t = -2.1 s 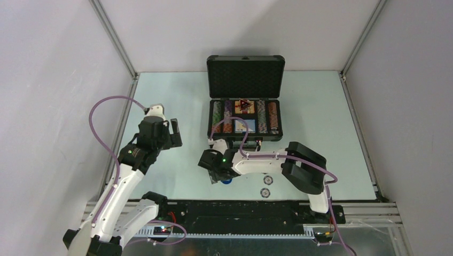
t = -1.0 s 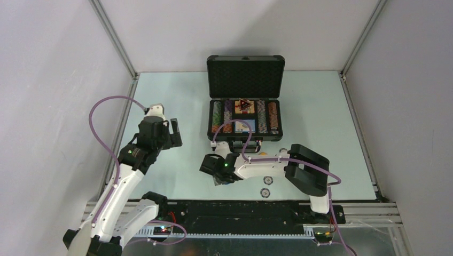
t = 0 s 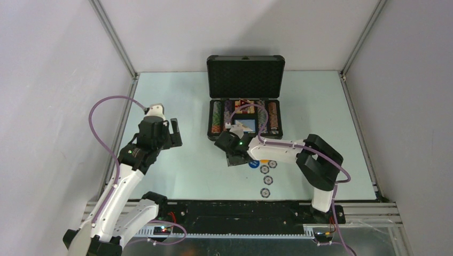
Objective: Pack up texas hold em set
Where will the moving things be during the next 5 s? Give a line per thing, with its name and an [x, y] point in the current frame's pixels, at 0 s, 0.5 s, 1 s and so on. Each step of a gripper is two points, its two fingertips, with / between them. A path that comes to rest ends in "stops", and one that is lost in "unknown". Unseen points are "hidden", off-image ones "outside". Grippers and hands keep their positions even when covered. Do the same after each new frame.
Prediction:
robot's right gripper: [233, 162]/[241, 161] [238, 159]/[254, 157] [247, 159]/[263, 158] [246, 161]/[260, 160] [247, 163]/[259, 162] [248, 162]/[258, 161] [239, 137]/[251, 136] [249, 159]/[265, 159] [247, 161]/[262, 161] [247, 162]/[261, 161] [247, 163]/[258, 162]

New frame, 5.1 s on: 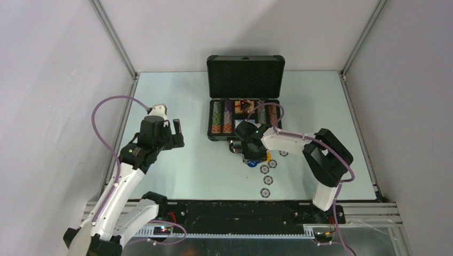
blue small blind button: [252, 162] [251, 161] [251, 161] [251, 161] [251, 161] [251, 161] [252, 161] [249, 161] [245, 161] stops
robot's right gripper: [247, 163]/[258, 162] [238, 145]/[247, 144] [241, 145]/[257, 144] [243, 159]/[259, 158] [243, 160]/[257, 159] [245, 161]/[258, 160] [248, 162]/[257, 161] [246, 150]/[253, 149] [245, 147]/[261, 145] [258, 154]/[275, 154] [258, 155]/[270, 154]

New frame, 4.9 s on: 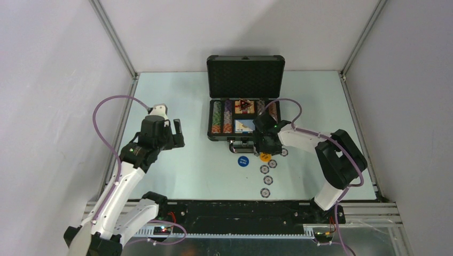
orange big blind button: [265, 156] [262, 157] [260, 157] [258, 158] [258, 158] [256, 161] [256, 161] [256, 161] [255, 161] [257, 160] [265, 156]
robot's right gripper: [257, 155]/[271, 154] [256, 157]/[267, 156] [252, 161]/[264, 159] [253, 157]/[264, 155] [253, 157]/[263, 156] [255, 157]/[264, 155] [252, 159]/[264, 157] [251, 161]/[262, 159] [250, 161]/[261, 159] [251, 161]/[260, 159] [253, 152]/[260, 151]

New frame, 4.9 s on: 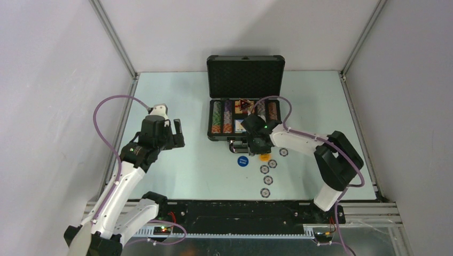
orange big blind button: [265, 156] hidden [366, 151] [366, 151] hidden hidden hidden hidden hidden hidden hidden
robot's left gripper: [163, 140]/[182, 137] [163, 140]/[182, 137] [163, 140]/[182, 137] [163, 140]/[182, 137] [164, 140]/[184, 138] [168, 140]/[187, 139] [175, 140]/[193, 140] stops
robot's right gripper: [252, 155]/[261, 153] [249, 140]/[258, 140] [253, 146]/[263, 146] [253, 147]/[263, 146] [286, 132]/[299, 134] [324, 130]/[342, 133] [346, 134]/[363, 139] [361, 139]/[377, 142] [363, 146]/[373, 148] [363, 145]/[368, 146] [364, 146]/[368, 147]

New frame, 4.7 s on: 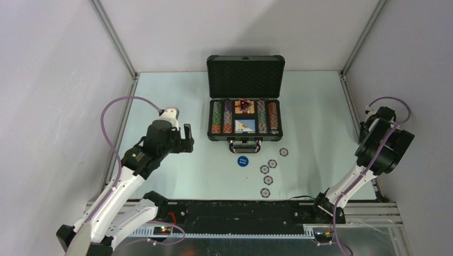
robot's right gripper: [363, 145]/[368, 146] [365, 148]/[368, 148] [365, 148]/[372, 150] [366, 149]/[367, 149] [373, 150]/[373, 150] [371, 149]/[378, 150] [371, 143]/[376, 143] [366, 142]/[373, 142] stops

